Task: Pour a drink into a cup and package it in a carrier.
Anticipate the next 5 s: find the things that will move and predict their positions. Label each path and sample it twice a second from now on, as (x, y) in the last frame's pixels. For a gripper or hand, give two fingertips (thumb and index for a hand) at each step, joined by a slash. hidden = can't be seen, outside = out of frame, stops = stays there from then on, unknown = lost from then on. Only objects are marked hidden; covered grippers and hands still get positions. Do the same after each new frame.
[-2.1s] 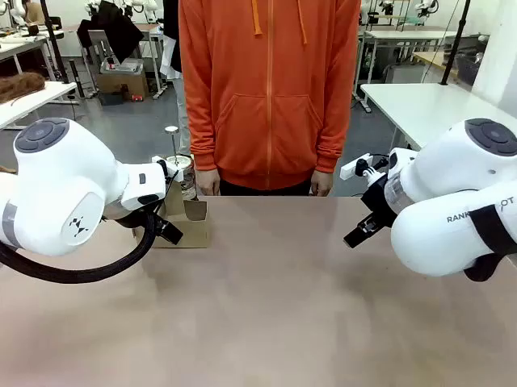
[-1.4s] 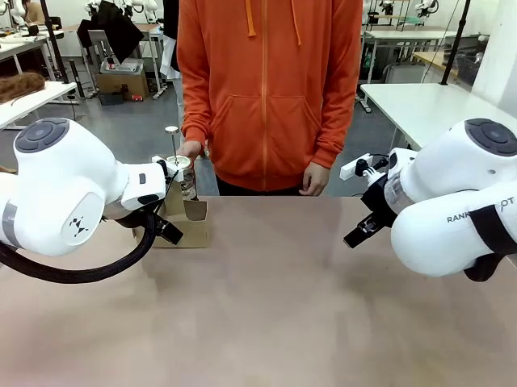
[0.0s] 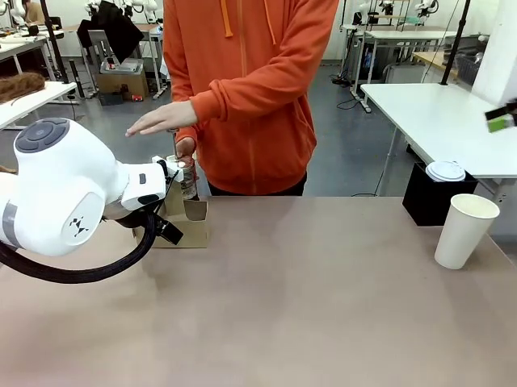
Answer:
glass French press: (181, 177) (181, 177) (181, 177) (181, 177) (181, 177) (181, 177) (181, 177) (181, 177) (179, 162) (175, 122) (181, 95)
white paper cup: (465, 231) (465, 231) (465, 231) (465, 231) (465, 231) (465, 231) (465, 231) (464, 231) (463, 230) (456, 217) (415, 181)
hand on the left: (179, 156)/(185, 161) (179, 156)/(185, 161) (179, 156)/(185, 161) outside outside outside outside outside outside outside (167, 64)/(163, 77)
hand on the right: (149, 132)/(127, 135) (151, 143)/(129, 147) (153, 153)/(131, 156) (153, 148)/(135, 162) (153, 144)/(139, 164) (153, 146)/(141, 164) (163, 152)/(155, 162) (165, 152)/(157, 161) (158, 132)/(150, 142) (153, 77)/(144, 91) (163, 39)/(152, 56)
robot's right gripper: (486, 119)/(488, 127) outside outside (513, 182)/outside (498, 202)/(510, 220) (489, 211)/(497, 231) (475, 213)/(480, 231) (456, 215)/(461, 233) (450, 215)/(454, 230) (449, 211)/(453, 226) (411, 158)/(406, 170)

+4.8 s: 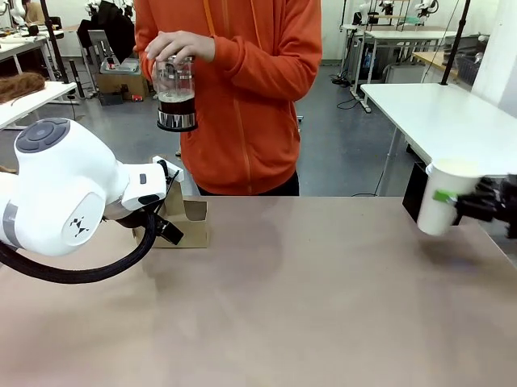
glass French press: (175, 94) (189, 97) (212, 101) (257, 102) (287, 118) (298, 131) (301, 131) (304, 131) (306, 130) (305, 132) (300, 140)
white paper cup: (446, 197) (369, 157) (334, 168) (331, 174) stops
hand on the left: (163, 63)/(158, 76) (173, 66)/(170, 80) (196, 74)/(195, 85) (244, 71)/(243, 84) (280, 86)/(279, 99) (308, 99)/(301, 110) (316, 101)/(309, 110) (321, 100)/(315, 110) (325, 99)/(320, 110) (319, 98)/(313, 111) (297, 105)/(293, 119)
hand on the right: (158, 39)/(146, 55) (170, 39)/(161, 58) (194, 46)/(190, 66) (246, 57)/(251, 63) (279, 73)/(296, 81) (304, 88)/(326, 106) (310, 92)/(337, 114) (314, 93)/(341, 117) (318, 95)/(344, 120) (314, 90)/(341, 116) (294, 92)/(316, 111)
robot's right gripper: (438, 182)/(436, 195) (357, 143)/(349, 152) (328, 157)/(317, 165) (326, 162)/(315, 170) stops

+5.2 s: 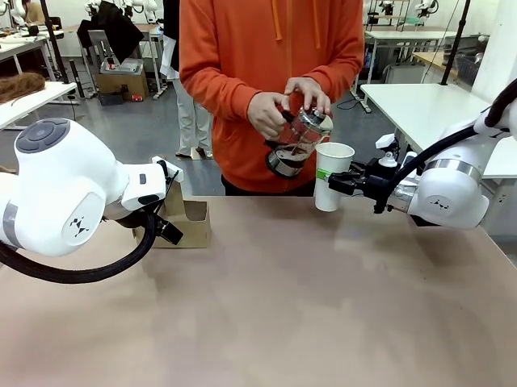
glass French press: (298, 143) (247, 155) (171, 175) stops
white plastic lid: hidden hidden hidden hidden hidden hidden hidden (388, 112) (335, 149) stops
hand on the left: (288, 108)/(284, 123) (234, 125)/(231, 140) outside outside (182, 161)/(173, 164) (218, 184)/(212, 189) (263, 186)/(264, 198) (306, 167)/(313, 202) (317, 163)/(323, 202) (319, 163)/(326, 202) (306, 167)/(311, 201)
hand on the right: (286, 93)/(306, 109) (232, 110)/(233, 121) (167, 135)/(158, 143) (205, 141)/(202, 153) (259, 146)/(263, 161) (377, 149)/(384, 165) (425, 137)/(436, 156) (374, 101)/(393, 119) (319, 143)/(323, 154) (315, 147)/(320, 161) (313, 150)/(321, 159)

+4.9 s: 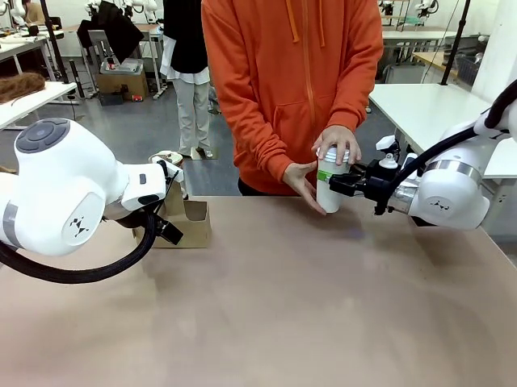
glass French press: (170, 178) (170, 178) (170, 178) (171, 178) (196, 173) (278, 155) (373, 129) (420, 115) (434, 107) hidden hidden
white paper cup: (332, 178) (331, 178) (331, 177) (338, 158) (359, 110) (372, 83) stops
white plastic lid: (335, 152) (334, 151) (333, 151) (342, 129) (365, 72) (380, 39) stops
hand on the left: (318, 164)/(326, 202) (255, 183)/(251, 197) (203, 174)/(193, 178) (178, 156)/(166, 160) (198, 147)/(188, 152) (269, 127)/(265, 138) (362, 113)/(360, 124) (413, 108)/(412, 117) (427, 106)/(426, 114) outside outside
hand on the right: (313, 150)/(321, 159) outside outside outside (321, 175)/(319, 181) (325, 165)/(322, 172) outside outside outside outside outside
robot's left gripper: (178, 241)/(151, 224) (178, 241)/(151, 224) (178, 241)/(151, 224) (178, 241)/(151, 224) (178, 241)/(151, 224) (178, 241)/(151, 224) (178, 241)/(151, 224) (178, 241)/(151, 224) (164, 205)/(132, 194) (168, 161)/(132, 153) (182, 165)/(146, 160)
robot's right gripper: (328, 165)/(317, 173) (327, 165)/(316, 173) (327, 165)/(316, 173) (330, 157)/(318, 165) (359, 84)/(348, 91) (358, 68)/(348, 77) (364, 69)/(353, 77) stops

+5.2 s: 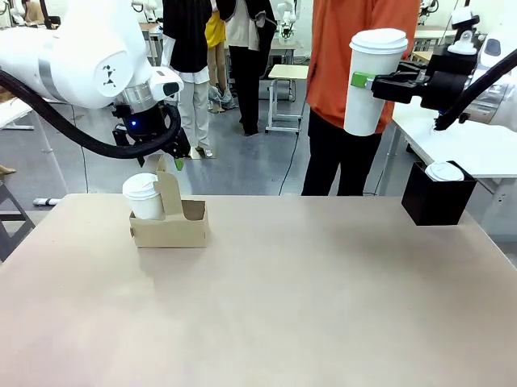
brown cardboard cup carrier: (170, 218) (170, 218) (170, 218) (170, 216) (183, 204) (217, 207) (254, 241) (269, 258) (268, 265) stops
white paper cup with lid: (147, 206) (147, 206) (147, 205) (146, 202) (157, 192) (188, 195) (228, 228) (243, 246) (243, 253) stops
hand on the right: outside outside outside outside (396, 116)/(402, 122) (376, 131)/(373, 136) (377, 130)/(374, 135) (365, 128)/(364, 133) (344, 126)/(346, 130) outside outside
robot's left gripper: (174, 171)/(157, 169) (165, 170)/(162, 169) (166, 172)/(165, 172) (167, 172)/(166, 172) (169, 153)/(168, 153) (219, 148)/(218, 148) (267, 188)/(266, 189) (273, 213)/(272, 213) (274, 219)/(273, 219) (281, 217)/(266, 217) (296, 209)/(260, 208)

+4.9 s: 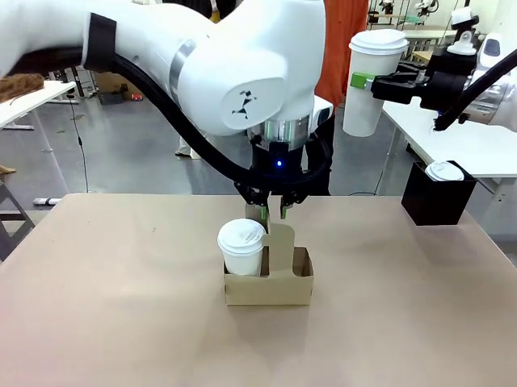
white paper cup: (370, 85) (345, 123) (327, 161) (321, 178) (313, 195) (305, 212) (298, 227) (295, 240) (292, 251) (293, 254) (294, 256)
white plastic lid: (379, 41) (351, 85) (333, 129) (326, 147) (317, 163) (308, 179) (301, 195) (296, 212) (293, 226) (294, 230) (295, 232)
hand on the left: outside outside (256, 133)/(252, 137) (248, 140)/(244, 145) (237, 150)/(233, 155) (226, 161)/(222, 166) (223, 172)/(218, 176) (231, 182)/(226, 186) (236, 191)/(230, 195) (228, 196)/(222, 201) (223, 198)/(217, 204)
hand on the right: outside (327, 125)/(330, 131) outside outside outside outside (312, 164)/(310, 169) (322, 172)/(322, 178) (330, 178)/(330, 186) (325, 183)/(326, 191) (322, 186)/(324, 193)
robot's left gripper: (296, 212)/(257, 212) (292, 172)/(251, 174) (216, 179)/(179, 176) (217, 180)/(181, 177) (190, 202)/(165, 195) (171, 216)/(151, 206) (174, 213)/(154, 203) stops
robot's right gripper: (361, 70)/(352, 78) (329, 112)/(331, 123) (308, 156)/(319, 173) (309, 158)/(320, 176) (291, 171)/(311, 190) (279, 197)/(302, 217) (277, 215)/(301, 232) (275, 232)/(299, 248) (272, 245)/(295, 262) (274, 245)/(303, 266) (297, 228)/(324, 249)

